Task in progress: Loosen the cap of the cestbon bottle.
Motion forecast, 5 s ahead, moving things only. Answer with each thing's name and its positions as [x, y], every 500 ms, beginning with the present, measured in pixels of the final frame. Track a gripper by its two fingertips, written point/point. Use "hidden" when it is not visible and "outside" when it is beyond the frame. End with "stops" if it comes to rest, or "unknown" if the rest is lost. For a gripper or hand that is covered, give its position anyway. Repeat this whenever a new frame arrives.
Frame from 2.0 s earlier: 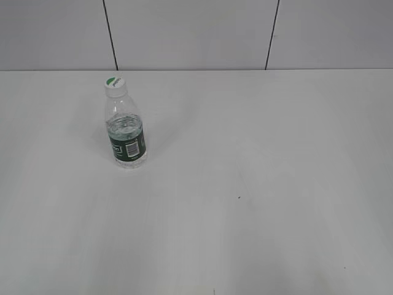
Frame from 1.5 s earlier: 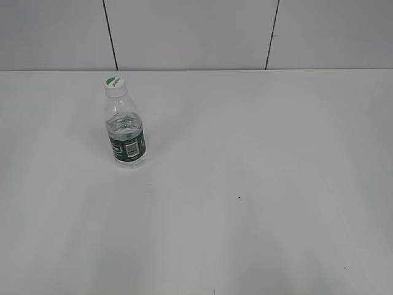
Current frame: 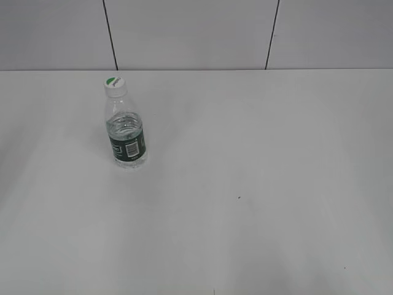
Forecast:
robot's left gripper: outside [12, 56]/[25, 57] [42, 97]/[51, 100] [67, 123]/[73, 130] [63, 118]/[74, 130] [61, 114]/[78, 126] [87, 121]/[96, 138] [113, 121]/[118, 140] [136, 125]/[141, 144] [146, 123]/[151, 140] [147, 125]/[151, 138]

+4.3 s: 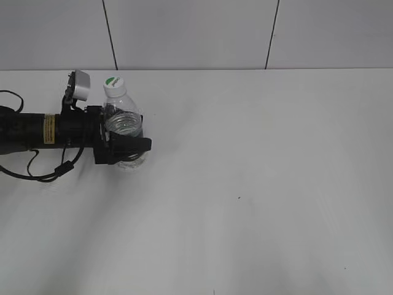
clear water bottle with green label: [125, 128] [125, 128] [128, 122] [150, 114] [186, 108] [201, 119] [202, 136] [202, 139] [202, 141] [203, 142] [204, 144]
white and green bottle cap: [115, 87] [116, 86] [123, 76] [148, 67] [185, 58] [200, 71] [201, 91] [201, 96] [202, 99] [203, 101] [205, 104]
robot's left gripper: [146, 124]/[151, 141] [147, 124]/[151, 139] [147, 125]/[151, 137] [164, 123]/[165, 138] [213, 112]/[216, 128] [225, 122]/[230, 138] [222, 135]/[228, 150] [222, 140]/[228, 155] [222, 142]/[228, 158] [223, 143]/[228, 160] [224, 144]/[228, 162]
robot's right gripper: outside outside outside outside outside outside outside outside outside [359, 86]/[388, 99] [251, 73]/[278, 81]

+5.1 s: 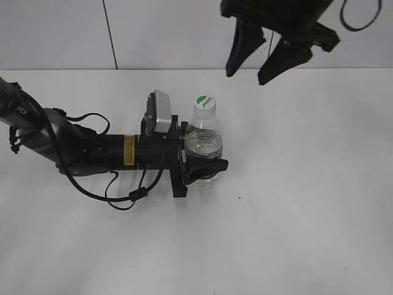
robot's right gripper: [230, 73]/[257, 80] [196, 82]/[223, 86] [190, 98]/[216, 100] [187, 104]/[214, 105] [191, 105]/[213, 105] [194, 105]/[213, 104] [195, 106]/[212, 102] [197, 108]/[210, 101] [198, 110]/[206, 99] [203, 111]/[204, 98] [212, 111]/[206, 96]

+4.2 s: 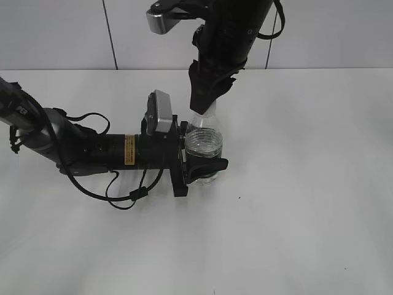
robot's right gripper: [199, 110]/[205, 98] [207, 111]/[206, 97] [216, 110]/[208, 96] [219, 110]/[208, 96] [218, 110]/[209, 96] [218, 112]/[207, 92] [203, 101]/[202, 80] [191, 85]/[213, 78] [195, 96]/[222, 96] [200, 96]/[226, 95] [196, 101]/[223, 101]

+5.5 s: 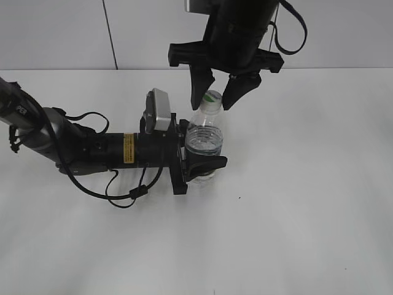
robot's right gripper: [195, 107]/[221, 107] [196, 105]/[219, 105] [198, 106]/[217, 105] [201, 110]/[214, 101] [203, 113]/[206, 99] [206, 114]/[200, 99] [209, 113]/[197, 99] [209, 113]/[197, 99] [205, 117]/[190, 97] [203, 113]/[191, 91] [185, 83]/[191, 64]

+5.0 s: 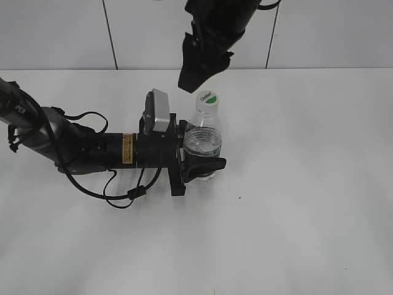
robot's right gripper: [187, 88]/[190, 68] [187, 57]/[214, 54] [187, 54]/[216, 56] [194, 81]/[222, 82] [195, 89]/[223, 90] [189, 98]/[218, 99] [189, 103]/[216, 104] [196, 102]/[215, 103] [200, 106]/[213, 99] [205, 108]/[211, 96] [209, 109]/[206, 95]

